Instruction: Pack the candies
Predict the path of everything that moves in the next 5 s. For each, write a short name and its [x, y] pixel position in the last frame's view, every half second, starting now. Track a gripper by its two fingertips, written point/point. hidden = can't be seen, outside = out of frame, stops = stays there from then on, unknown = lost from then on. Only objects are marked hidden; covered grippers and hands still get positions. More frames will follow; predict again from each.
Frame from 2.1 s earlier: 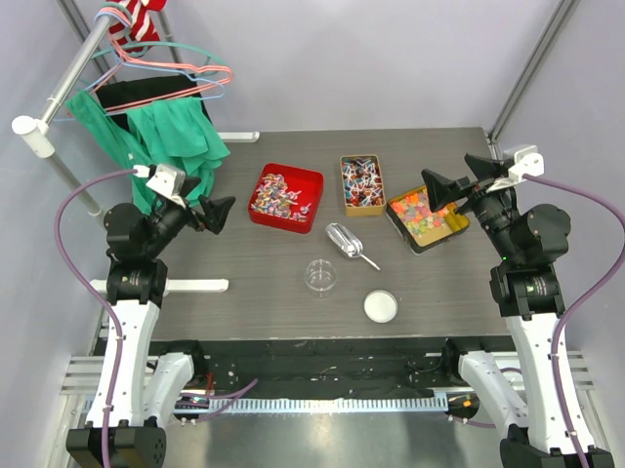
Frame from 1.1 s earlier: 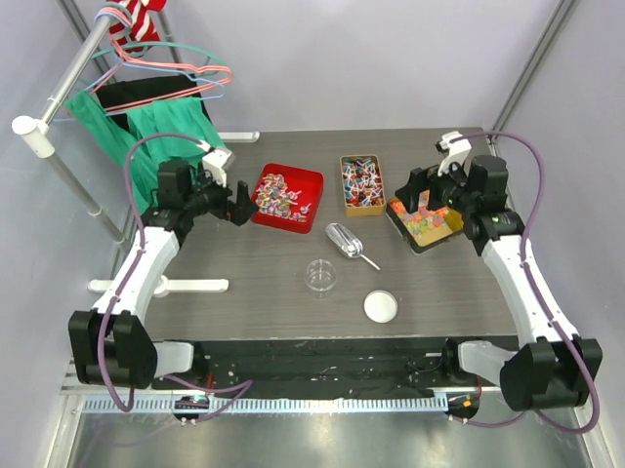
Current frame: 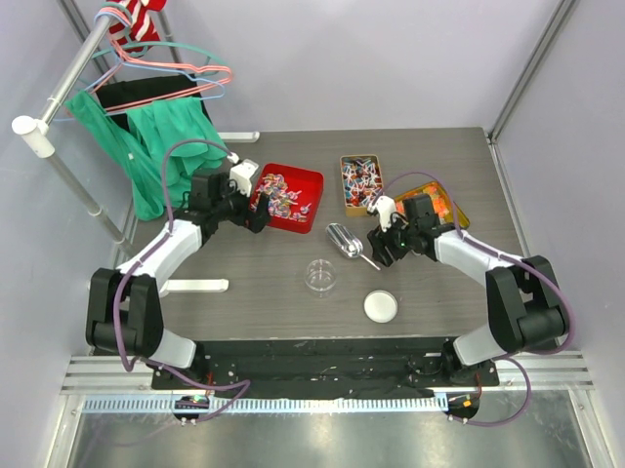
metal scoop: [349, 244] [349, 244] [350, 243] [350, 238] [339, 223] [330, 222] [323, 221] [319, 223] [316, 227] [319, 233] [324, 234]
robot's left gripper: [245, 203]/[271, 218] [244, 204]/[270, 217] [245, 203]/[271, 217] [251, 205]/[276, 219] [271, 192]/[293, 207] [284, 200]/[301, 214] [293, 213]/[309, 224] [298, 216]/[311, 226] [308, 225]/[309, 227] [311, 230]/[311, 230] [311, 229]/[312, 231]
robot's right gripper: [373, 258]/[386, 244] [364, 258]/[376, 243] [361, 260]/[368, 251] [366, 254]/[367, 253] [353, 229]/[354, 228] [353, 238]/[354, 237] [350, 236]/[351, 235] [343, 239]/[344, 238] stops

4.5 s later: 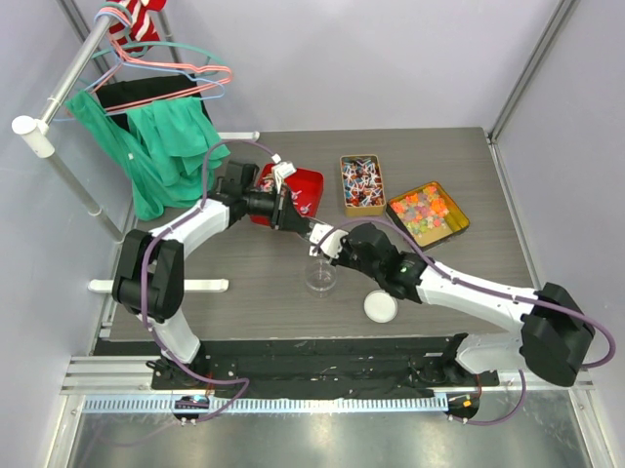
metal scoop: [319, 233] [324, 234] [329, 224] [337, 216] [340, 216] [339, 216] [339, 216] [335, 195] [328, 178] [321, 186] [315, 198]
red candy tray: [286, 198] [286, 198] [286, 198] [286, 198] [286, 198] [286, 198] [286, 198] [286, 200] [285, 204] [287, 207] [290, 210]
robot's left gripper: [311, 230]/[311, 230] [311, 230]/[311, 230] [285, 207]/[299, 214] [238, 192]/[267, 198] [235, 198]/[259, 201] [235, 197]/[256, 201] [235, 199]/[252, 202] [252, 202]/[253, 202] [253, 202]/[254, 202] [260, 205]/[261, 206] [263, 203]/[263, 203]
robot's right gripper: [341, 244]/[345, 237] [343, 242]/[344, 239] [346, 235]/[348, 232] [361, 227]/[363, 225] [363, 229]/[364, 226] [362, 230]/[364, 227] [362, 231]/[364, 228] [363, 224]/[364, 221] [351, 187]/[352, 184] [336, 192]/[336, 189] [335, 197]/[334, 194]

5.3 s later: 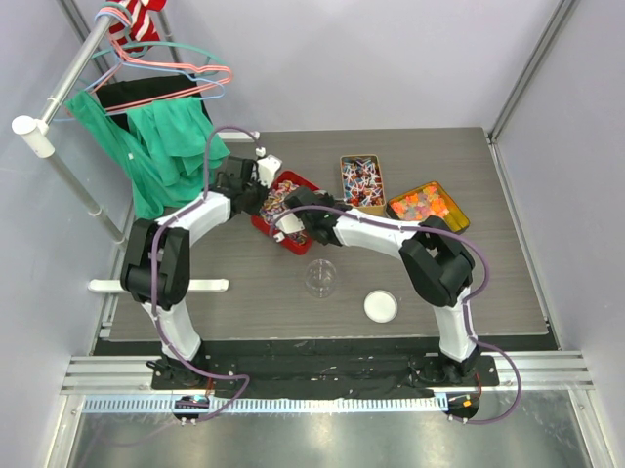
metal scoop: [312, 204] hidden [289, 206] hidden hidden hidden hidden hidden [273, 215] stops
robot's left gripper: [261, 205]/[261, 205] [258, 208]/[258, 208] [257, 211]/[257, 211] [258, 213]/[258, 213] [256, 212]/[256, 213] [253, 212]/[253, 213] [250, 212]/[251, 212] [250, 209]/[251, 209] [253, 211]/[254, 211] [256, 211]/[256, 212] [259, 210]/[259, 210]
robot's right gripper: [331, 201]/[330, 198] [327, 209]/[326, 206] [325, 219]/[324, 216] [315, 231]/[315, 229] [309, 232]/[309, 229] [303, 233]/[304, 231] [295, 233]/[296, 231] stops

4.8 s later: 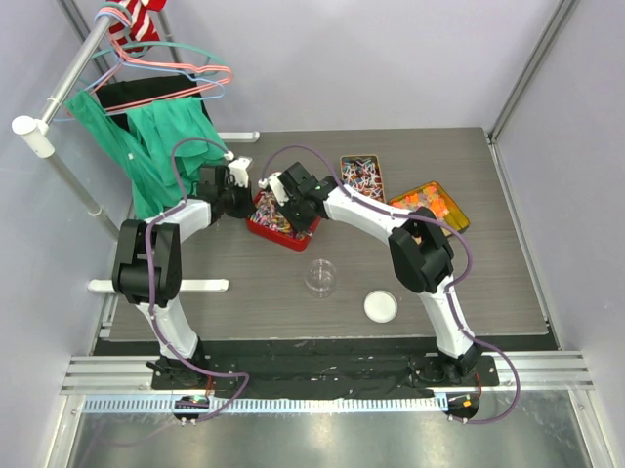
metal scoop: [275, 213] [277, 210] [282, 208] [286, 204] [292, 198] [296, 193] [311, 202] [330, 228] [343, 258] [346, 266] [345, 265]
robot's left gripper: [258, 210]/[258, 210] [260, 207]/[260, 207] [262, 210]/[263, 210] [266, 214]/[266, 214] [267, 212]/[267, 213] [264, 213]/[265, 213] [261, 209]/[261, 209] [259, 207]/[260, 207] [253, 202]/[253, 202] [247, 202]/[248, 202] [247, 203]/[247, 203]
robot's right gripper: [294, 230]/[296, 228] [297, 227]/[299, 226] [300, 221]/[302, 219] [301, 216]/[303, 215] [306, 205]/[308, 203] [308, 200]/[309, 198] [327, 211]/[329, 209] [352, 239]/[354, 237] [363, 265]/[364, 262] [369, 274]/[370, 271] [365, 266]/[366, 263]

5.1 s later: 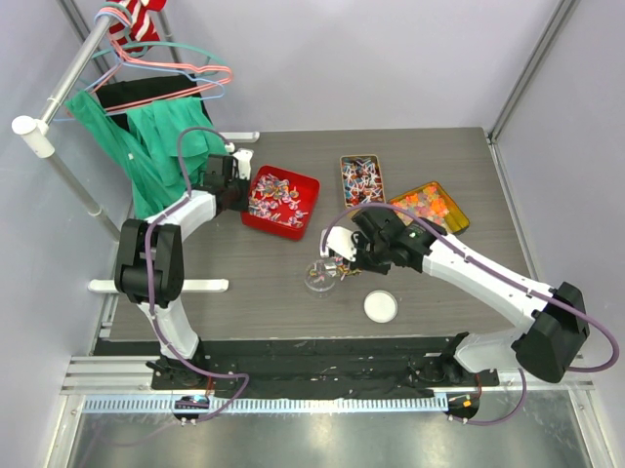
metal scoop: [345, 265] [339, 267] [334, 267] [333, 267] hidden hidden hidden hidden hidden [314, 198] [310, 196]
clear round jar: [320, 278] [323, 277] [326, 276] [326, 276] [326, 275] [326, 274] [325, 273] hidden [316, 258] stops
robot's right gripper: [367, 265]/[367, 262] [364, 266]/[364, 263] [358, 260]/[358, 257] [361, 261]/[361, 258] [361, 259]/[361, 256] [356, 259]/[355, 256] [353, 261]/[353, 258] [344, 250]/[343, 247] [334, 241]/[334, 238] [334, 209]/[334, 206] [320, 192]/[321, 189]

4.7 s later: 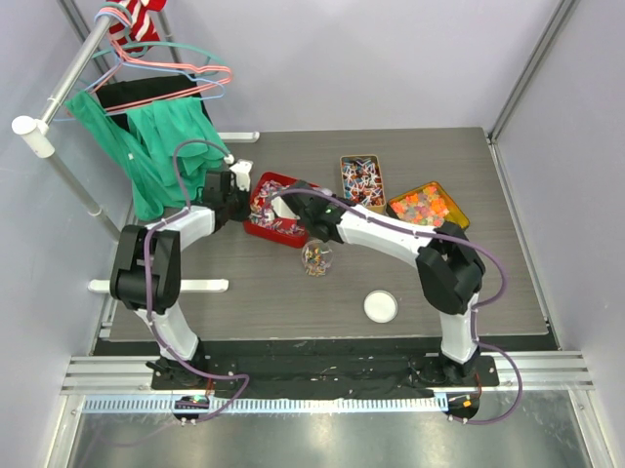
metal scoop: [314, 198] [308, 196] [301, 193] hidden hidden [288, 198] [289, 200] [291, 202] [294, 196] [299, 194] [300, 201]
robot's right gripper: [331, 203]/[331, 200] [317, 193]/[317, 190] [313, 200]/[313, 197] [311, 208]/[311, 205] [323, 201]/[323, 199] [313, 213]/[313, 210] [312, 214]/[312, 211] [310, 204]/[309, 201] [312, 204]/[312, 201] [316, 200]/[316, 197] [318, 206]/[318, 204]

